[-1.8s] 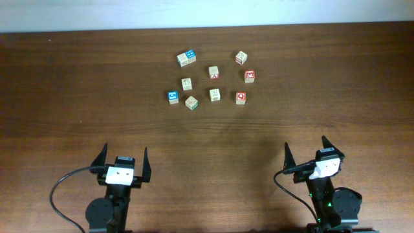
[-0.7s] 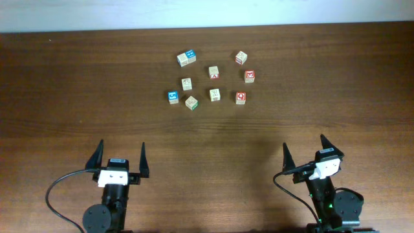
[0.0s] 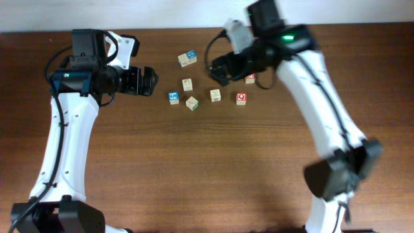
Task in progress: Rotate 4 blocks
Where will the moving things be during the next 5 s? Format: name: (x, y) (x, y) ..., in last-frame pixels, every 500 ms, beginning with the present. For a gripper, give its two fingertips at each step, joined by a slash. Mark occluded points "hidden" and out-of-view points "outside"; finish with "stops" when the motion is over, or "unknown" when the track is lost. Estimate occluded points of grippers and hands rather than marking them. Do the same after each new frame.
cream letter block: (215, 95) (215, 98) (216, 105) (214, 127) (214, 127) (213, 128) (212, 128) stops
red Q block: (241, 98) (241, 98) (241, 98) hidden (241, 98) (231, 111) (226, 126) stops
red E block: (250, 76) hidden hidden (250, 76) hidden hidden (250, 76) hidden hidden (248, 83) (238, 115)
robot's right gripper: (212, 76)/(238, 64) (206, 95)/(221, 91) (213, 99)/(219, 98) (208, 125)/(220, 124) (233, 92)/(249, 93) (239, 95)/(244, 95) (223, 125)/(229, 125) (219, 130)/(229, 130) (226, 82)/(245, 80) (242, 75)/(251, 74) (226, 115)/(232, 115)

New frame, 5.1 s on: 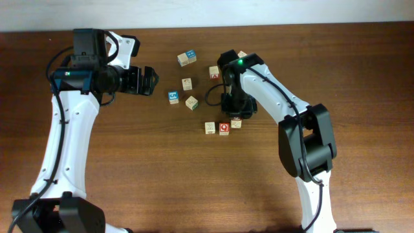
cream letter block: (210, 128) (210, 128) (210, 128) (210, 128) (210, 128) (210, 128) (210, 128) (210, 128) (210, 128) (203, 129) (199, 129)
red Q block: (224, 129) (222, 129) (221, 129) (221, 129) (221, 129) (221, 129) hidden hidden (221, 129) (213, 129) (209, 130)
red E block: (236, 122) (236, 129) (235, 130) (235, 130) (235, 130) (233, 133) hidden hidden (234, 129) (224, 128) (219, 128)
cream block with red A: (213, 72) (213, 72) hidden hidden (248, 119) (246, 129) hidden hidden (245, 132) (234, 128) (228, 127)
robot's right gripper: (232, 118)/(238, 118) (232, 127)/(241, 127) (208, 65)/(225, 62) (211, 71)/(217, 69) (248, 98)/(252, 98) (241, 127)/(250, 128) (225, 133)/(227, 133) (228, 139)/(230, 139) (253, 125)/(253, 125) (241, 126)/(241, 126) (220, 106)/(225, 105)

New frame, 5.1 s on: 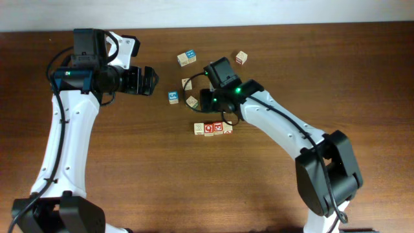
robot's left gripper: (127, 73)/(157, 78) (127, 73)/(157, 78) (127, 73)/(157, 78) (127, 73)/(157, 78) (127, 73)/(157, 78) (127, 73)/(157, 78) (156, 100)/(156, 100) (194, 127)/(194, 127) stops
robot's right gripper: (205, 102)/(211, 102) (196, 118)/(196, 118) (198, 121)/(198, 121) (230, 118)/(230, 118) (229, 119)/(229, 119) (242, 122)/(242, 122) (236, 126)/(236, 126) stops

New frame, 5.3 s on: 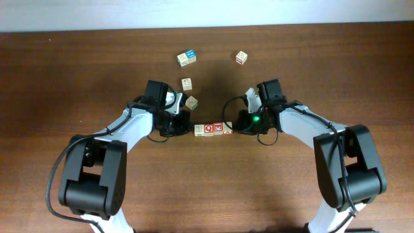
cream letter block: (199, 130) (197, 130) (196, 130) (192, 130) (189, 130) (187, 130) (189, 130) (190, 130) (192, 132) stops
red Q block: (209, 130) (206, 130) (205, 129) (201, 128) (197, 128) stops
red E block: (218, 129) (215, 129) (214, 127) (210, 126) (206, 126) (201, 124) (197, 122) (197, 122) hidden hidden hidden
cream block with red A: (227, 128) (225, 128) (224, 125) (219, 124) (215, 122) (209, 119) (201, 117) (201, 117) hidden hidden hidden
robot's left gripper: (195, 128)/(195, 128) (193, 128)/(193, 128) (193, 128)/(193, 128) (190, 129)/(190, 129) (187, 129)/(187, 129) (185, 129)/(185, 129) (186, 130)/(186, 130) (186, 130)/(186, 130) (190, 129)/(190, 129) (157, 102)/(157, 102) (155, 99)/(155, 99)
robot's right gripper: (233, 128)/(233, 128) (231, 126)/(231, 126) (230, 125)/(230, 125) (224, 123)/(224, 123) (220, 121)/(221, 121) (214, 118)/(214, 118) (205, 116)/(205, 116) (205, 116)/(205, 116) (195, 121)/(195, 121) (192, 120)/(197, 118) (189, 123)/(195, 121)

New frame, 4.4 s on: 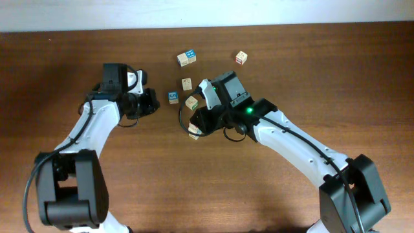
robot's left gripper: (159, 104)/(159, 104) (155, 99)/(155, 99) (155, 99)/(155, 99) (143, 90)/(157, 88) (124, 87)/(155, 84) (124, 87)/(155, 84) (124, 86)/(155, 83) (124, 86)/(155, 83) (117, 88)/(150, 88) (117, 139)/(152, 147) (116, 143)/(152, 150)
robot's right gripper: (192, 121)/(198, 119) (189, 123)/(195, 121) (187, 123)/(196, 120) (182, 115)/(200, 106) (270, 136)/(309, 115) (316, 105)/(361, 104) (292, 139)/(326, 136) (289, 142)/(322, 139) stops

